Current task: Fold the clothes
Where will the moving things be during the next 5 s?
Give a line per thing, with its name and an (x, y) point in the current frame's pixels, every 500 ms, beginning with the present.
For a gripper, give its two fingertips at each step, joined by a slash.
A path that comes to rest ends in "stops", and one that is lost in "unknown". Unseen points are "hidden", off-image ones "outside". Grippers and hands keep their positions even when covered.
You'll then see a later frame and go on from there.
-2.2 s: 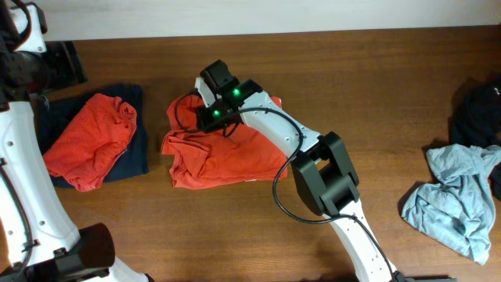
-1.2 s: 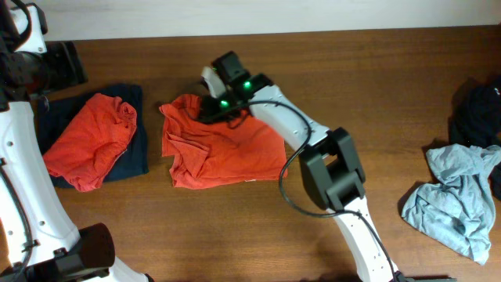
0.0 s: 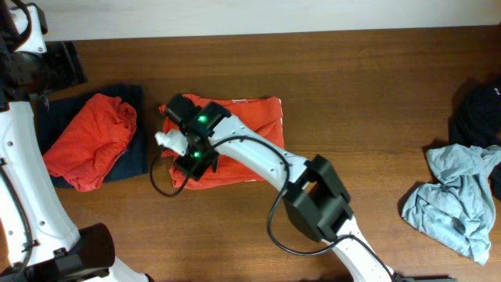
robot's left gripper: (44, 78)/(80, 67) (44, 77)/(80, 67) (44, 78)/(80, 67) (46, 77)/(83, 66) (102, 87)/(120, 82) (174, 109)/(183, 110) (175, 117)/(182, 117) (170, 115)/(175, 115) (145, 92)/(165, 94) (125, 108)/(150, 109) (173, 156)/(188, 157)
robot's right gripper: (187, 175)/(189, 173) (208, 148)/(209, 148) (168, 182)/(168, 182) (192, 144)/(193, 144) (246, 133)/(248, 133) (274, 114)/(274, 114) (271, 117)/(272, 117) (295, 114)/(295, 114) (301, 104)/(303, 103) (302, 102)/(307, 101) (269, 134)/(269, 134)

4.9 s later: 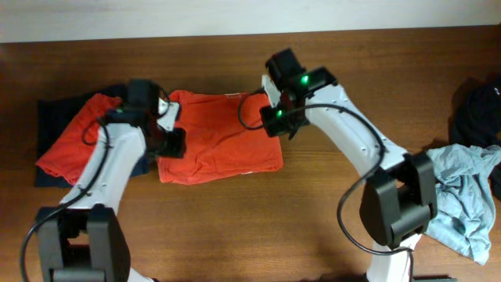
red soccer T-shirt: (221, 136) (221, 136) (231, 138) (248, 141) (254, 143) (254, 143) (255, 144) (265, 146) (287, 145) (275, 150) (268, 152)
robot's left gripper: (166, 149)/(184, 149) (174, 171)/(188, 172) (163, 173)/(178, 173) (157, 174)/(172, 173) (141, 129)/(168, 128) (122, 106)/(165, 104) stops
robot's right gripper: (272, 130)/(272, 129) (265, 148)/(265, 147) (278, 157)/(279, 158) (304, 159)/(305, 159) (337, 125)/(355, 129) (315, 131)/(329, 136) (289, 139)/(296, 140) (334, 143)/(334, 143) (319, 120)/(319, 120) (275, 138)/(276, 138) (267, 141)/(270, 140)

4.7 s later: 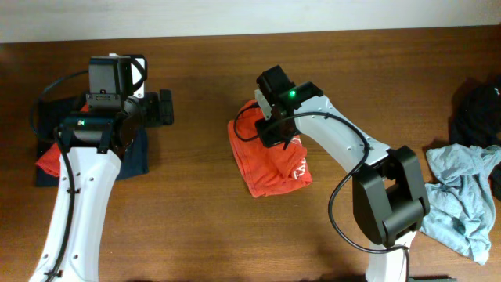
red soccer T-shirt: (268, 151) (268, 152) (252, 160) (255, 164) (273, 153) (278, 149) (270, 154) (266, 157) stops
robot's left gripper: (119, 104)/(164, 101) (119, 102)/(163, 100) (119, 102)/(163, 100) (119, 102)/(163, 100) (119, 102)/(163, 100) (119, 102)/(163, 100) (119, 102)/(163, 100) (119, 102)/(163, 100) (155, 98)/(180, 100) (232, 131)/(236, 133) (228, 138)/(232, 140)
robot's right gripper: (267, 140)/(271, 138) (274, 138)/(277, 137) (255, 143)/(259, 140) (259, 153)/(260, 153) (308, 120)/(309, 119) (303, 121)/(305, 119) (256, 158)/(265, 149) (242, 173)/(251, 163) (282, 141)/(283, 141) (274, 180)/(274, 180) (288, 193)/(288, 193)

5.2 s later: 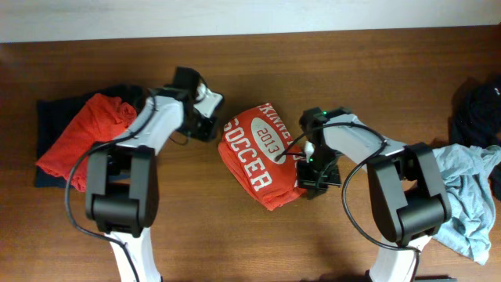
red soccer T-shirt: (265, 157) (265, 157) (265, 158) (301, 151) (311, 144) (311, 144) (315, 145) (317, 145) (319, 146) (317, 145) (315, 145)
robot's left gripper: (210, 134)/(216, 135) (195, 93)/(217, 100) (187, 74)/(217, 84) (186, 75)/(217, 86) (202, 89)/(229, 99) (235, 125)/(255, 126) (248, 135)/(268, 131) (268, 143)/(291, 134) (284, 143)/(289, 141) (281, 142)/(282, 142) (270, 144)/(295, 132)
robot's right gripper: (309, 198)/(309, 198) (297, 161)/(297, 161) (278, 174)/(279, 174) (325, 149)/(325, 149) (320, 125)/(320, 125) (302, 132)/(302, 132) (309, 148)/(309, 148) (314, 147)/(314, 147) (312, 149)/(312, 149) (321, 145)/(321, 145) (321, 145)/(321, 145)

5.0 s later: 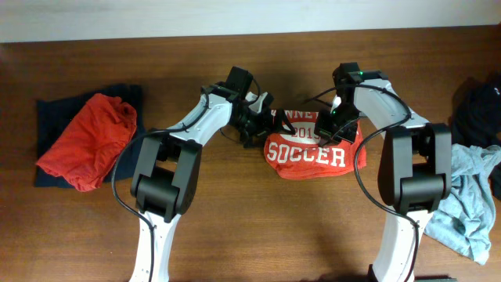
red soccer T-shirt: (315, 145) (316, 145) (317, 145) (291, 128) (266, 112) (238, 99) (159, 100) (113, 102) (104, 109) (99, 121) (90, 134)
robot's left gripper: (270, 144)/(295, 132) (283, 147)/(299, 139) (288, 144)/(303, 137) (300, 141)/(301, 141) (273, 125)/(274, 124) (227, 94)/(229, 94) (152, 95)/(155, 94) (97, 101)/(99, 99) (89, 92)/(91, 90) (87, 143)/(89, 140) (71, 158)/(73, 155)
robot's right gripper: (321, 145)/(321, 145) (320, 145)/(320, 145) (320, 145)/(320, 145) (320, 146)/(321, 146) (337, 123)/(337, 123) (344, 118)/(344, 118) (344, 119)/(344, 119) stops

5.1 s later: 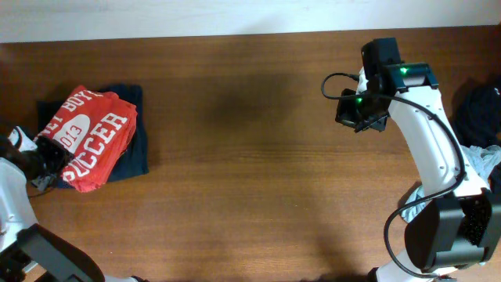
robot's left gripper: (70, 163)/(73, 158) (41, 191)/(56, 167) (47, 145)/(47, 145) (107, 157)/(107, 157) (67, 145)/(79, 136) (85, 173)/(86, 172) (95, 191)/(95, 191) (61, 146)/(64, 144) (124, 117)/(127, 115) (102, 94)/(120, 88) (90, 112)/(128, 118)
robot's right gripper: (345, 122)/(345, 122) (345, 122)/(345, 122) (345, 122)/(345, 122) (345, 121)/(345, 121) (345, 122)/(345, 122) (345, 122)/(345, 122) (345, 122)/(345, 122) (345, 121)/(345, 121) (344, 120)/(345, 120) (342, 121)/(343, 121) (369, 95)/(381, 94)

